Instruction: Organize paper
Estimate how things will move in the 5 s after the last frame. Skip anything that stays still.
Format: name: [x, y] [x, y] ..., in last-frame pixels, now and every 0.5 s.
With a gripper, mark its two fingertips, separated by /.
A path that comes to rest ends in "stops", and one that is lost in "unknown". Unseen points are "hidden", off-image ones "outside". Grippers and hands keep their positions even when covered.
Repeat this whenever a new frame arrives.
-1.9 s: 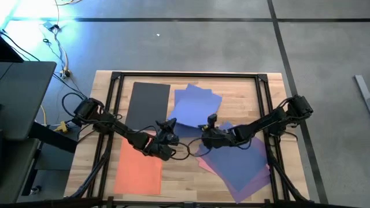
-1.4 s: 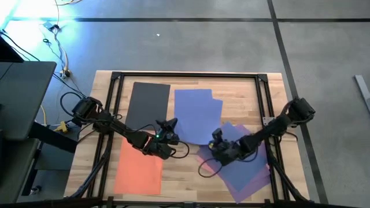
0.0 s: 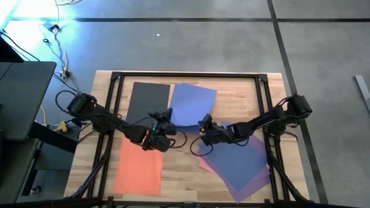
robot's right gripper: [198, 122]/[198, 122] [196, 123]/[196, 123] [199, 127]/[199, 127] [196, 130]/[196, 130] [196, 127]/[196, 127] [199, 128]/[199, 127] [201, 129]/[201, 129] [200, 132]/[200, 132] [201, 137]/[200, 133] [202, 136]/[201, 128] [197, 125]/[199, 120]

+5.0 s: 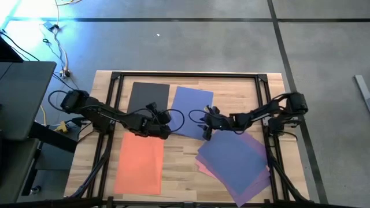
robot's left gripper: [169, 112]/[169, 112] [169, 112]/[169, 112] [169, 113]/[169, 113] [169, 113]/[169, 113] [166, 111]/[166, 111] [170, 118]/[170, 118] [177, 119]/[177, 119] stops
robot's right gripper: [197, 125]/[199, 120] [202, 125]/[202, 123] [206, 122]/[207, 120] [206, 122]/[207, 119] [206, 128]/[208, 121] [216, 161]/[217, 154] [213, 155]/[216, 147] [215, 151]/[215, 150] [216, 149]/[216, 149] [219, 150]/[222, 144] [223, 148]/[225, 143]

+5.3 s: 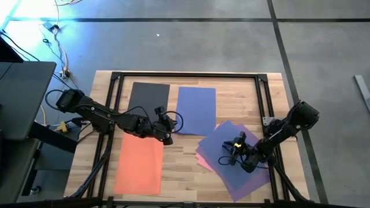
blue paper sheet: [233, 155] [231, 155] [229, 155] [227, 155] [228, 153] [228, 154] [227, 157] [224, 155] [218, 148] [213, 140] [204, 127]
robot's left gripper: [178, 121]/[178, 121] [178, 122]/[178, 122] [178, 122]/[178, 122] [178, 123]/[178, 123] [178, 125]/[178, 125] [184, 145]/[184, 146] [193, 160]/[191, 165] [207, 152]/[206, 156] [208, 149]/[208, 149] [200, 140]/[200, 140] [191, 125]/[191, 125]
robot's right gripper: [223, 145]/[224, 143] [222, 146]/[222, 146] [216, 149]/[220, 140] [211, 148]/[214, 142] [213, 145]/[213, 145] [213, 162]/[213, 162] [214, 167]/[214, 167] [213, 166]/[213, 166] [210, 159]/[210, 159] [210, 150]/[209, 143] [208, 146]/[209, 134]

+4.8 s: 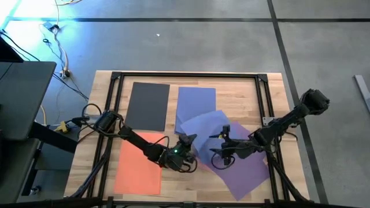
blue paper sheet: [209, 135] [200, 120] [196, 111] [195, 108] [200, 114] [203, 118] [202, 119] [202, 121] [206, 121] stops
robot's left gripper: [197, 134]/[197, 134] [186, 118]/[186, 118] [183, 114]/[183, 114] [174, 119]/[174, 119] [184, 127]/[184, 127] [184, 127]/[184, 127] [184, 128]/[184, 128] [183, 134]/[183, 135] [185, 130]/[185, 134] [184, 130]/[184, 130] [175, 127]/[175, 127]
robot's right gripper: [210, 149]/[209, 138] [209, 146]/[211, 134] [214, 144]/[218, 134] [214, 144]/[218, 133] [210, 151]/[211, 140] [196, 147]/[198, 138] [195, 139]/[195, 139] [202, 146]/[202, 146] [206, 151]/[206, 151] [208, 147]/[208, 147] [207, 136]/[207, 136]

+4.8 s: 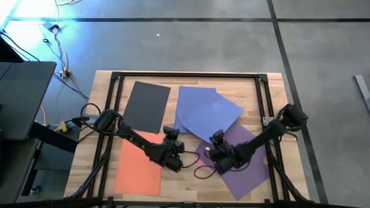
blue paper sheet: [212, 118] [201, 121] [195, 122] [194, 116] [195, 111] [196, 110] [196, 110] [196, 109] [196, 108] [198, 109] [201, 112]
robot's left gripper: [179, 129]/[179, 129] [172, 124]/[172, 124] [167, 122]/[167, 122] [168, 122]/[168, 122] [168, 122]/[168, 122] [168, 122]/[168, 122] [169, 122]/[169, 122] [170, 122]/[170, 122] [171, 123]/[171, 123] [173, 126]/[173, 126] [173, 126]/[173, 126]
robot's right gripper: [210, 138]/[210, 138] [202, 130]/[202, 130] [191, 150]/[191, 150] [208, 132]/[208, 132] [207, 128]/[207, 128] [207, 130]/[207, 130] [207, 133]/[207, 133] [207, 131]/[207, 128] [207, 130]/[207, 128] [207, 131]/[207, 125] [213, 134]/[214, 124]

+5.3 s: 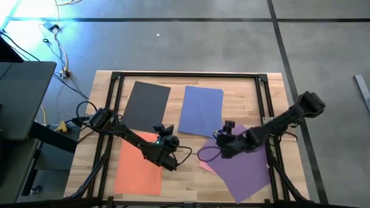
blue paper sheet: [201, 112] [201, 112] [201, 112] [198, 113] [198, 113] [198, 112] [198, 112] [197, 112] [197, 111] [193, 108] [193, 108]
blue paper stack: [201, 112] [201, 112] [201, 112] [198, 113] [198, 113] [198, 112] [198, 112] [197, 112] [197, 111] [193, 108] [193, 108]
blue paper sheet: [201, 112] [201, 112] [201, 112] [198, 113] [198, 113] [198, 112] [198, 112] [197, 112] [197, 111] [193, 108] [193, 108]
purple paper sheets: [237, 164] [238, 167] [239, 170] stops
pink paper sheets: [231, 158] [233, 163] [235, 170] [237, 171] [236, 170] hidden hidden hidden hidden hidden hidden
robot's left gripper: [173, 126]/[173, 126] [196, 116]/[196, 116] [195, 113]/[195, 113] [193, 115]/[193, 115] [177, 113]/[177, 113] [176, 118]/[176, 118] [176, 119]/[176, 119] [180, 117]/[180, 117] [182, 119]/[182, 119] [181, 119]/[181, 119] [178, 117]/[178, 117]
robot's right gripper: [216, 142]/[217, 132] [218, 160]/[219, 152] [222, 173]/[222, 166] [222, 174]/[222, 168] [219, 146]/[221, 142] [217, 129]/[218, 128] [218, 127]/[218, 127] [220, 131]/[222, 128] [211, 130]/[213, 127] [210, 126]/[212, 123] [210, 126]/[212, 123]

